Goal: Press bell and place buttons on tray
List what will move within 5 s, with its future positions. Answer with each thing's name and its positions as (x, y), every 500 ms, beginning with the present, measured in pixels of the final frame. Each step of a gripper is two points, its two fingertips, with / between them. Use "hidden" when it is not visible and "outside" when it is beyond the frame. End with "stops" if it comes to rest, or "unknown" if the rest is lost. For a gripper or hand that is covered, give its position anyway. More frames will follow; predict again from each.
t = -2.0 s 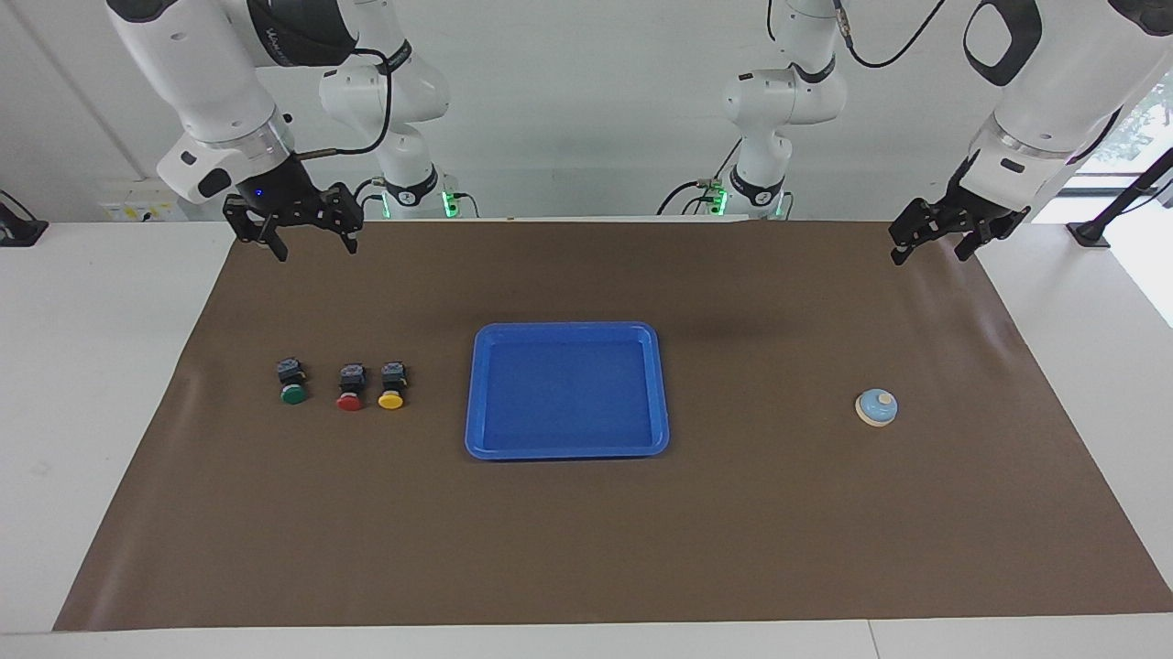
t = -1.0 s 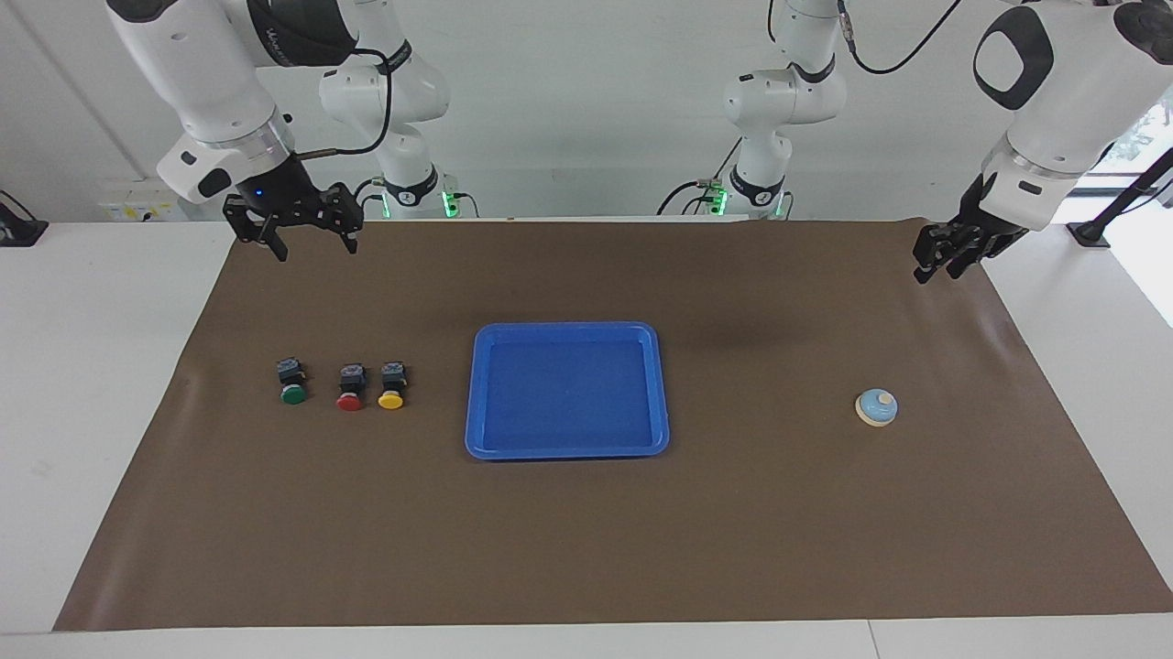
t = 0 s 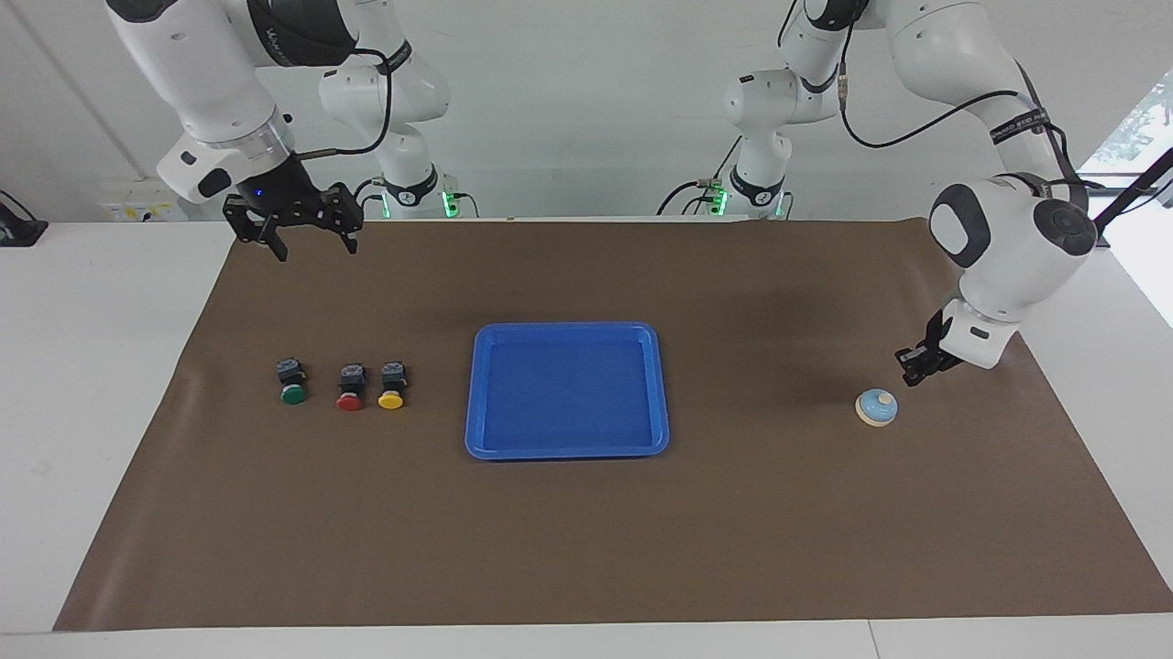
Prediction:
green push button: (291, 381) (291, 381) (291, 381) (291, 381) (291, 381) (291, 381) (291, 381) (291, 381) (291, 381) (293, 381) (364, 369)
robot's left gripper: (911, 386)/(912, 386) (885, 395)/(885, 395) (897, 376)/(904, 375) (899, 291)/(949, 284) (888, 273)/(943, 267) (892, 265)/(948, 259) (881, 265)/(938, 260) (884, 256)/(942, 251) stops
robot's right gripper: (279, 255)/(344, 249) (259, 254)/(323, 251) (255, 255)/(319, 252) (218, 307)/(276, 310) (237, 375)/(291, 376) (263, 372)/(316, 363) (248, 390)/(300, 379) (259, 393)/(310, 382) (271, 393)/(314, 383) (288, 395)/(307, 390) (350, 379)/(370, 377)

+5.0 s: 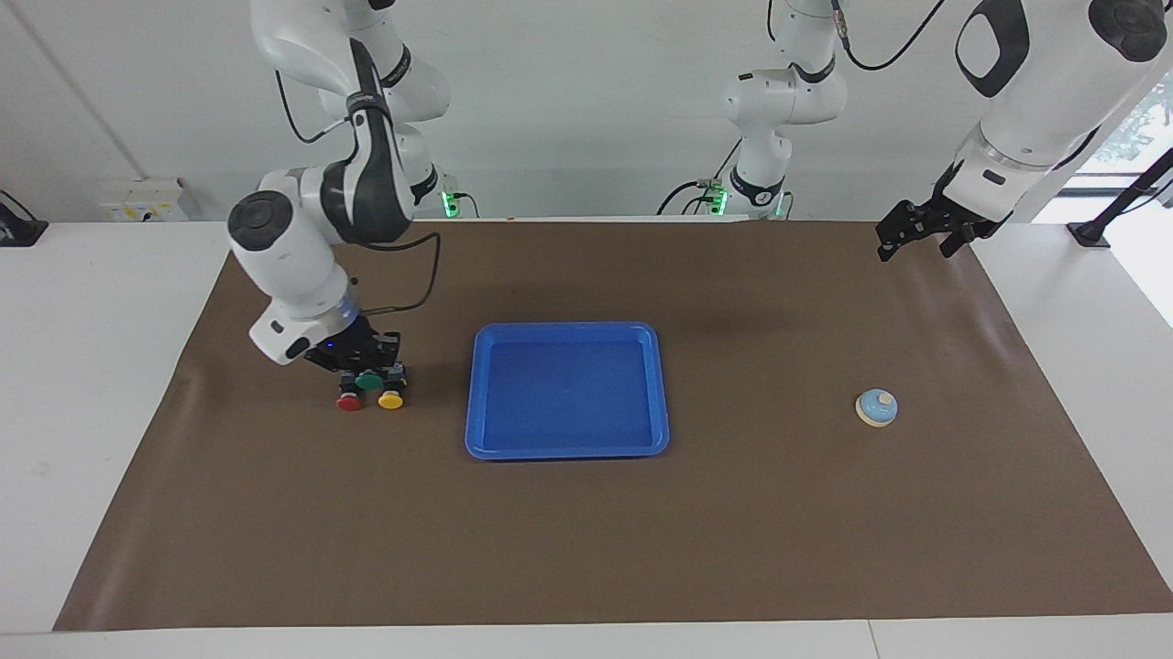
green push button: (368, 368) (465, 348) (516, 368) (521, 371) stops
red push button: (350, 386) (350, 386) (350, 386) (350, 386) (350, 386) (350, 386) (350, 386) (350, 386) (350, 386) (350, 386) (376, 383)
robot's right gripper: (359, 378)/(379, 376) (499, 349)/(517, 352) (510, 377)/(528, 380) (517, 383)/(535, 384) (506, 383)/(539, 383) (406, 390)/(459, 385) (290, 393)/(343, 383) (305, 382)/(356, 371) (312, 385)/(362, 375) (319, 387)/(366, 377) (332, 388)/(354, 384)

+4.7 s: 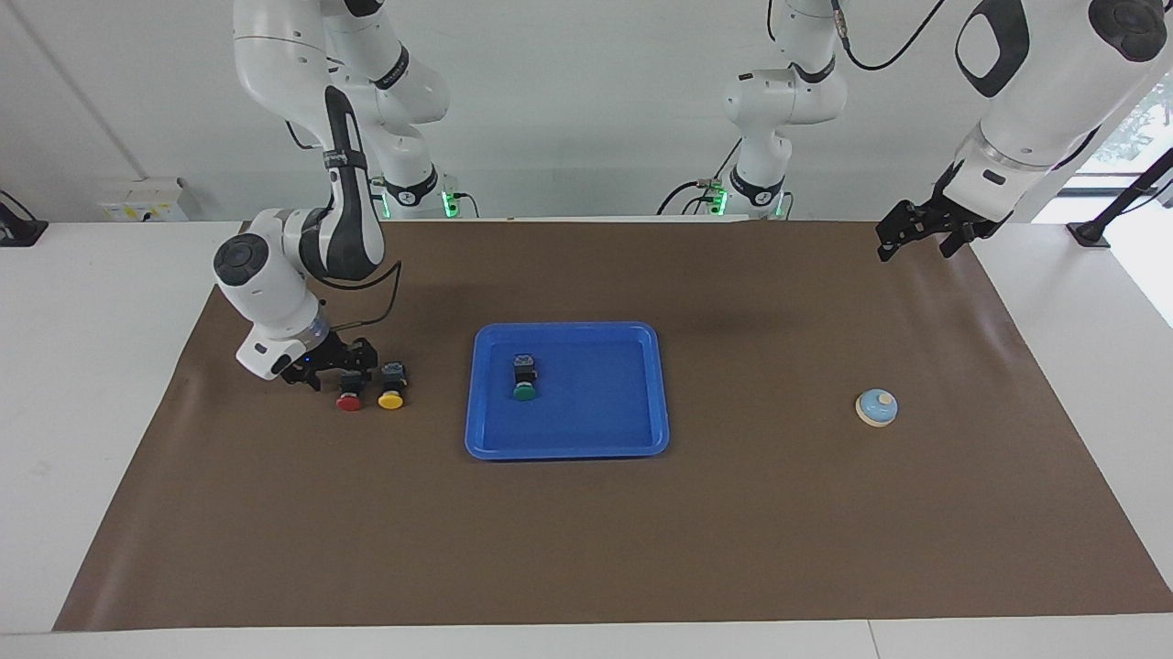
red push button: (350, 386) (400, 379) (474, 365) (545, 354) (559, 369) (564, 384) stops
robot's right gripper: (329, 387)/(360, 381) (353, 382)/(375, 380) (488, 352)/(509, 354) (551, 350)/(571, 353) (549, 367)/(570, 367) (550, 376)/(574, 375) (501, 373)/(553, 370) (366, 381)/(421, 377) (371, 382)/(422, 377) (367, 383)/(416, 378) (386, 383)/(408, 381)

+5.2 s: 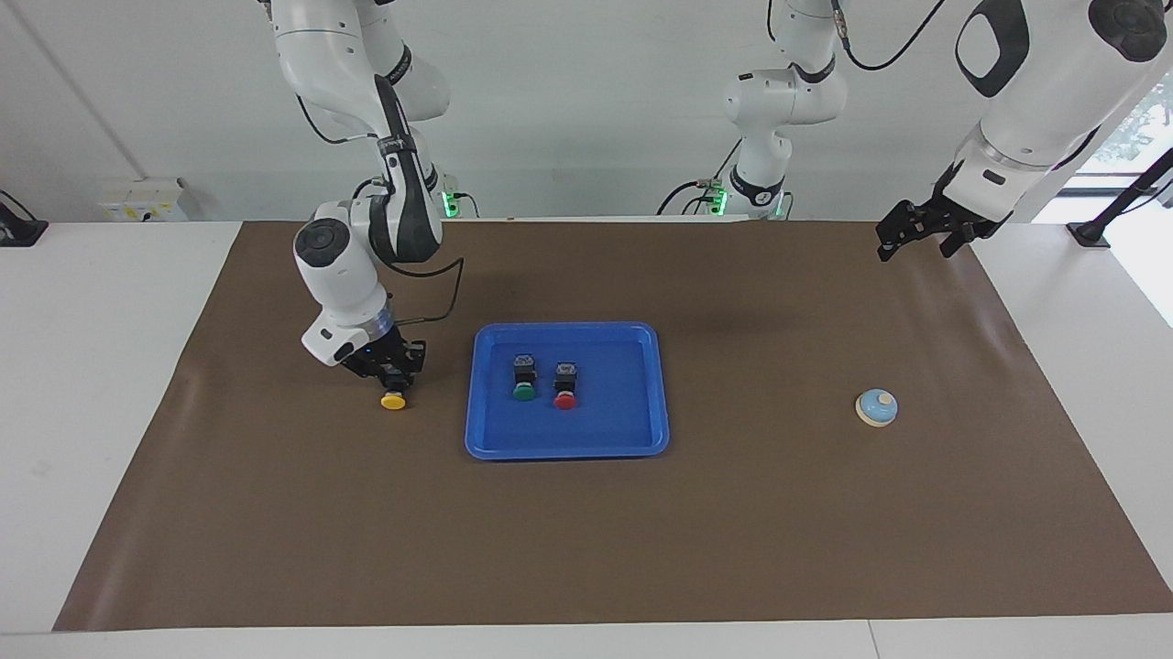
yellow push button: (394, 384) (447, 375) (539, 371) (593, 377) (594, 381) (601, 378) (612, 373) stops
robot's right gripper: (387, 383)/(409, 381) (470, 364)/(492, 365) (565, 359)/(587, 360) (583, 372)/(605, 373) (582, 379)/(604, 378) (591, 375)/(612, 371) (596, 366)/(626, 361) (524, 353)/(580, 348) (387, 310)/(451, 308) (338, 268)/(403, 268) (284, 263)/(347, 266)

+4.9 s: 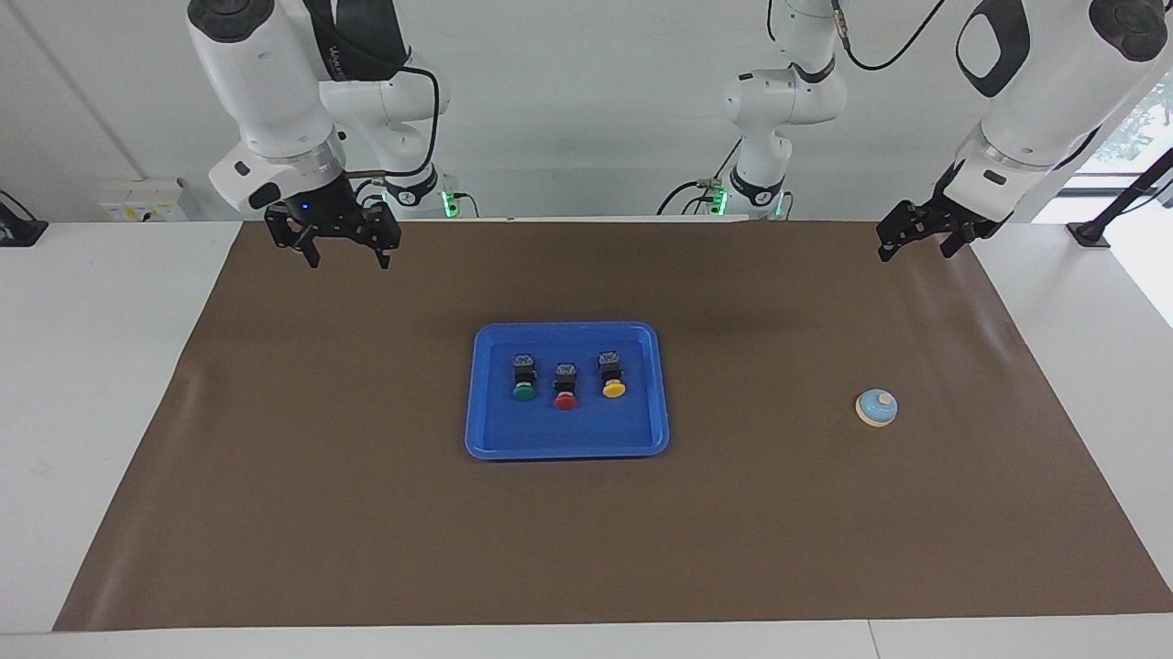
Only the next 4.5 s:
robot's left gripper: (888, 256)/(946, 251) (895, 264)/(954, 260) (897, 302)/(954, 299) (901, 361)/(924, 359) (899, 390)/(900, 390) (891, 403)/(892, 403) (911, 361)/(928, 360) (907, 279)/(963, 275) (907, 264)/(965, 260) (906, 259)/(965, 257)

